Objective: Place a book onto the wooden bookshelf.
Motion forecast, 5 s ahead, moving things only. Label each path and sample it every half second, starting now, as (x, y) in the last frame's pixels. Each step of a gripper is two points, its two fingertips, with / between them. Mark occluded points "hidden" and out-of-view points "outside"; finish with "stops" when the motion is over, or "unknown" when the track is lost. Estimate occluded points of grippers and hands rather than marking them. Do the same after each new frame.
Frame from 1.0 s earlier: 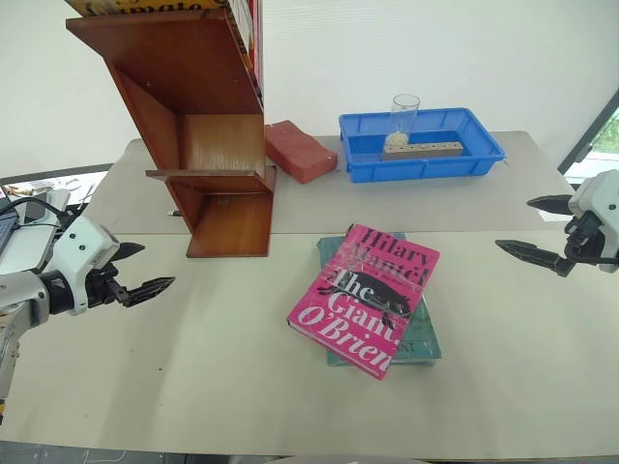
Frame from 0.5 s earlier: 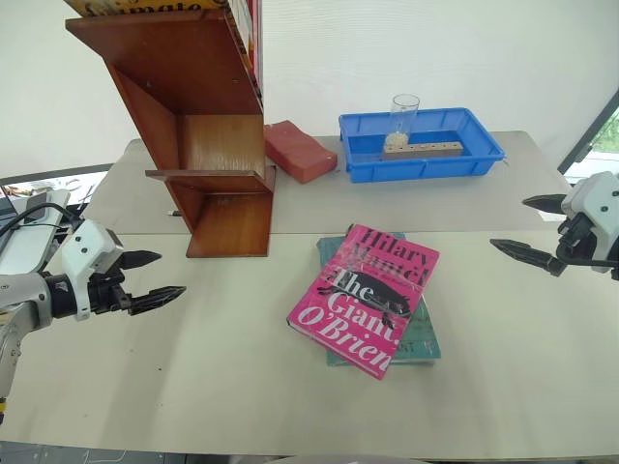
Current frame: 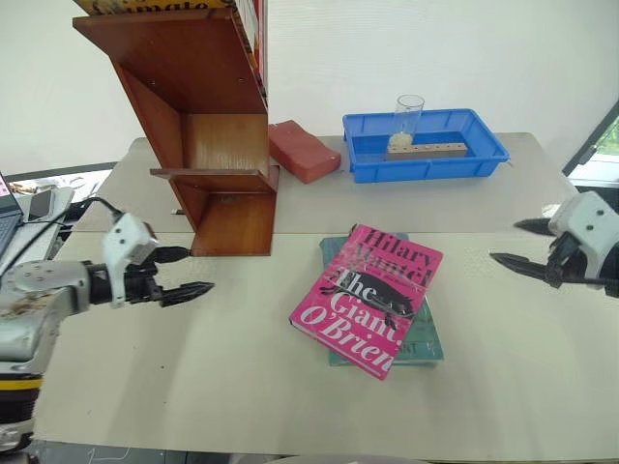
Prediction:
pink hardcover book: (366, 294) (366, 294) (356, 292) (343, 287) (361, 187) (293, 142) (233, 158) (218, 158) (208, 155) stops
left gripper: (192, 252)/(215, 285) (288, 268)/(297, 268) (317, 284)/(324, 278) (313, 283)/(319, 276) (327, 201)/(336, 207) (273, 132)/(286, 151) (219, 148)/(235, 166) (204, 145)/(223, 167) (172, 135)/(187, 192) (95, 149)/(139, 199) (125, 221)/(161, 259)
right gripper: (514, 224)/(489, 254) (472, 280)/(471, 282) (414, 262)/(414, 265) (395, 262)/(395, 265) (481, 212)/(481, 215) (458, 143)/(458, 146) (422, 135)/(422, 138) (417, 140)/(417, 143) (415, 144)/(415, 147) (427, 142)/(420, 161) (425, 155)/(414, 210)

